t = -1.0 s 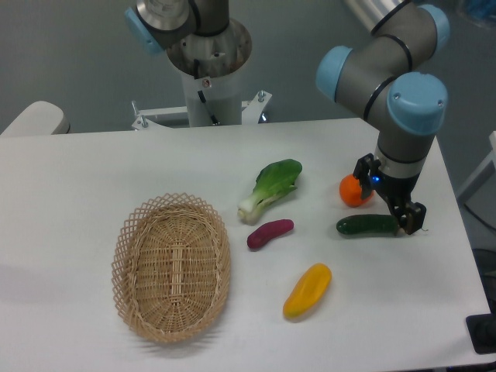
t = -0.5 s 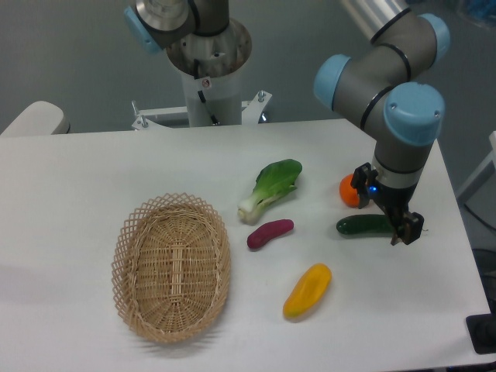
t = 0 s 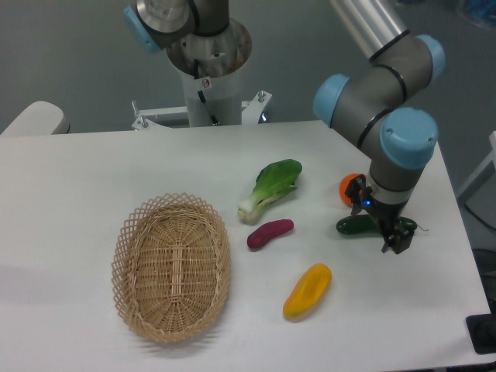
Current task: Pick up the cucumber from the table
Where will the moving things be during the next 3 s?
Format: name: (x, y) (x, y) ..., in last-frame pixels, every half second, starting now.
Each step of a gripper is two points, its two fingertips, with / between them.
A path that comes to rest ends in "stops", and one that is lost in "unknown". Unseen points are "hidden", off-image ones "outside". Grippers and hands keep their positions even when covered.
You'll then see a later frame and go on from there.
dark green cucumber: (377, 225) (377, 225) (377, 225) (377, 224) (378, 223) (393, 229) (346, 232)
gripper: (386, 248)/(357, 215) (377, 245)/(355, 211) (370, 243)/(349, 210) (368, 242)/(347, 211) (362, 231)/(358, 225) (379, 238)/(374, 232) (331, 244)/(326, 238)

